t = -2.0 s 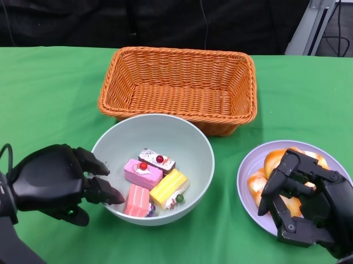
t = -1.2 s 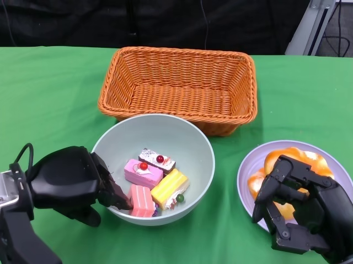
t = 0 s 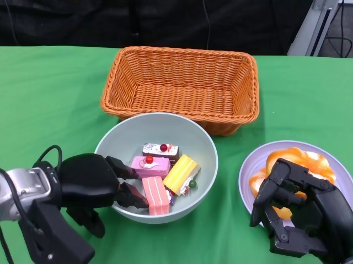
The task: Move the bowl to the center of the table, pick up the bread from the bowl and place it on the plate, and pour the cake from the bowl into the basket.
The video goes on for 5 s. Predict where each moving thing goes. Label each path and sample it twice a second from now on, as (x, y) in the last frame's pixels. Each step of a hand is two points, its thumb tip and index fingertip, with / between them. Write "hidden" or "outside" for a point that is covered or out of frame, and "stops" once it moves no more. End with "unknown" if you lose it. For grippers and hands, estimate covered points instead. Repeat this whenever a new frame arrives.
pale blue bowl: (157, 168) (157, 168) (158, 169) (162, 159) (167, 143) (178, 118) (204, 64) (212, 29) (223, 14) (226, 14) (217, 9)
yellow cake slice: (182, 175) (183, 175) (184, 175) (190, 165) (200, 146) (213, 119) (235, 62) (236, 33) hidden hidden hidden
pink cake slice with cherry: (151, 168) (151, 169) (152, 170) (157, 163) (164, 150) (176, 128) (199, 82) hidden hidden hidden (202, 78)
chocolate cake slice with cherry: (161, 153) (161, 154) (161, 155) (165, 146) (171, 132) (182, 110) (203, 62) (203, 34) hidden hidden (221, 97)
salmon striped cake slice: (158, 196) (159, 196) (161, 196) (166, 187) (174, 171) (181, 158) hidden hidden hidden hidden (179, 104)
left robot hand: (101, 234)/(148, 206) (111, 229)/(146, 209) (121, 223)/(144, 212) (130, 214)/(146, 201) (139, 202)/(151, 181) (153, 180)/(161, 149) (183, 120)/(189, 77) (203, 73)/(203, 32) (225, 29)/(201, 4) (211, 4)/(185, 3) (186, 0)/(176, 5)
right robot hand: (259, 217)/(252, 226) (259, 218)/(252, 227) (260, 219)/(252, 228) (258, 222)/(252, 224) (254, 227)/(252, 216) (250, 233)/(249, 212) (243, 241)/(240, 221) (239, 246)/(234, 226) (237, 248)/(232, 229) (237, 250)/(232, 230) (237, 251)/(232, 232)

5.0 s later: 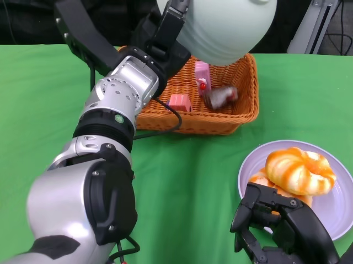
pale blue bowl: (217, 9) (219, 2) (233, 1) (238, 6) (222, 26) (175, 76) (139, 148) (127, 193) (131, 187) (134, 184) (132, 183)
left robot hand: (186, 0)/(176, 5) (185, 0)/(175, 0) (204, 0)/(190, 0) (216, 30)/(205, 0) (192, 77)/(194, 45) (140, 142)/(150, 122) (104, 210)/(119, 196) (95, 252)/(112, 240) (106, 248)/(125, 235) (99, 256)/(146, 216) (107, 250)/(137, 180)
right robot hand: (237, 251)/(232, 232) (237, 252)/(232, 232) (237, 252)/(232, 233) (240, 250)/(235, 230) (241, 249)/(237, 228) stops

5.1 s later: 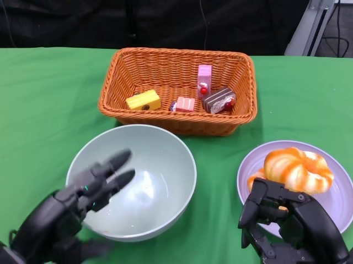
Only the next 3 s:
left robot hand: (111, 247)/(134, 172) (141, 212)/(159, 207) (140, 240)/(154, 231) (139, 261)/(150, 247) (143, 249)/(153, 232) (152, 239)/(165, 223) (152, 240)/(165, 224)
right robot hand: (244, 248)/(239, 228) (244, 247)/(240, 227) (243, 256)/(237, 240) (242, 263)/(235, 249) (238, 258)/(231, 238) (228, 241)/(221, 222) (228, 243)/(222, 223)

